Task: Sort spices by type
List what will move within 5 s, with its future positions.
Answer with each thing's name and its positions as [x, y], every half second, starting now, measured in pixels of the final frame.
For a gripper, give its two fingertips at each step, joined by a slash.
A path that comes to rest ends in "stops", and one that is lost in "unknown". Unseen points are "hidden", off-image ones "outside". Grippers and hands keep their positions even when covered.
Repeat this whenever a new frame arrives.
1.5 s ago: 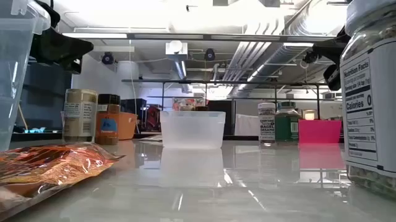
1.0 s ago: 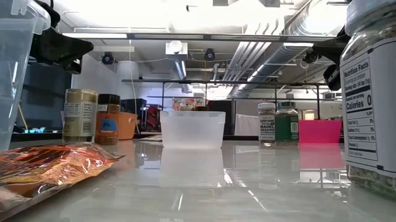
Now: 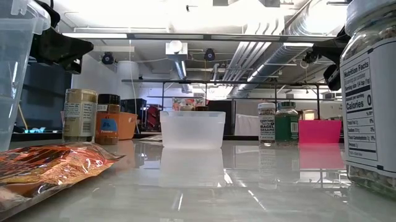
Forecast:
orange spice jar with black lid: [108, 119] [108, 119] [108, 119] [108, 119] [108, 119] [108, 119] [108, 119] [108, 119] [108, 119] [107, 119] [129, 75]
robot's left gripper: [92, 46]/[92, 46] [92, 42]/[92, 42] outside outside [120, 53]/[118, 43] [116, 92]/[115, 86] [106, 96]/[103, 89] [115, 98]/[110, 91] [118, 107]/[112, 102] [114, 106]/[110, 102] [120, 72]/[119, 66]

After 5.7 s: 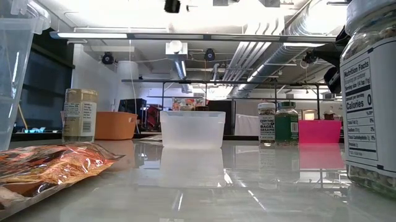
orange spice jar with black lid: hidden hidden hidden hidden [184, 10] [167, 31] [161, 55] [172, 83] [183, 112] [187, 122] [189, 123]
robot's left gripper: outside outside outside outside [174, 18]/[182, 7] [130, 39]/[143, 28] [163, 57]/[166, 49] [179, 76]/[182, 72] [185, 98]/[187, 96] [189, 106]/[190, 105] [190, 106]/[192, 105]

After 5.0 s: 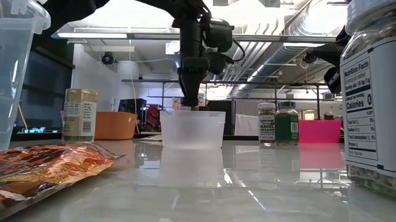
robot's left gripper: [190, 106]/[192, 105] [188, 104]/[190, 102] [186, 71]/[191, 66] [164, 33]/[167, 21] [155, 11]/outside outside outside outside stops
robot's right gripper: [313, 54]/[313, 54] [313, 54]/[313, 54] [313, 54]/[313, 54] [313, 54]/[313, 54] [313, 54]/[312, 54] [302, 45]/[302, 45] [291, 21]/[292, 27] [281, 73]/[295, 80] [283, 97]/[292, 98] [281, 98]/[291, 101] [283, 102]/[294, 104]

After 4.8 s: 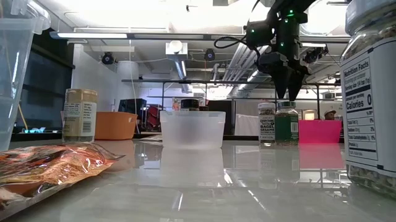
glass spice jar with green label: [286, 123] [287, 122] [288, 100] [290, 78] [275, 52] [241, 22] [217, 6] [208, 8] [209, 18] hidden [273, 42]
robot's right gripper: [282, 99]/[293, 101] [284, 108]/[294, 109] [286, 109]/[294, 108] [304, 74]/[310, 76] [290, 70]/[299, 70] [251, 8]/[251, 17] outside outside outside outside [272, 27]/[278, 27]

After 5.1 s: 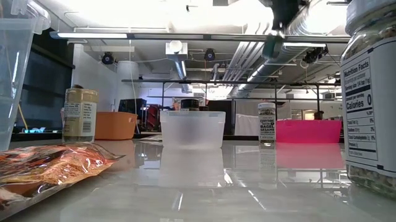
glass spice jar with green label: [273, 42] [309, 91] [308, 104] [307, 117] [307, 125] stops
robot's right gripper: [275, 34]/[282, 34] [304, 80]/[314, 80] [301, 100]/[312, 99] [298, 100]/[310, 100] [302, 108]/[313, 107] [301, 108]/[315, 107] [301, 92]/[314, 92] [254, 45]/[263, 54] [257, 49]/[264, 53] [260, 80]/[265, 83] [265, 82]/[271, 87]

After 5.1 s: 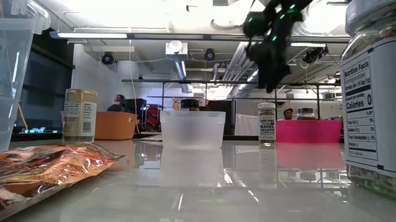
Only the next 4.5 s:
bagel sesame seasoning jar with white lid: [267, 124] [267, 124] [267, 124] [262, 124] [259, 125] [259, 113] [222, 58] [185, 4] [186, 6] [187, 9]
robot's right gripper: [260, 92]/[268, 95] [260, 102]/[268, 103] [267, 115]/[275, 116] [264, 116]/[266, 116] [262, 115]/[265, 116] [261, 102]/[265, 104] [226, 38]/[231, 50] outside/[197, 8] outside outside/[200, 15]

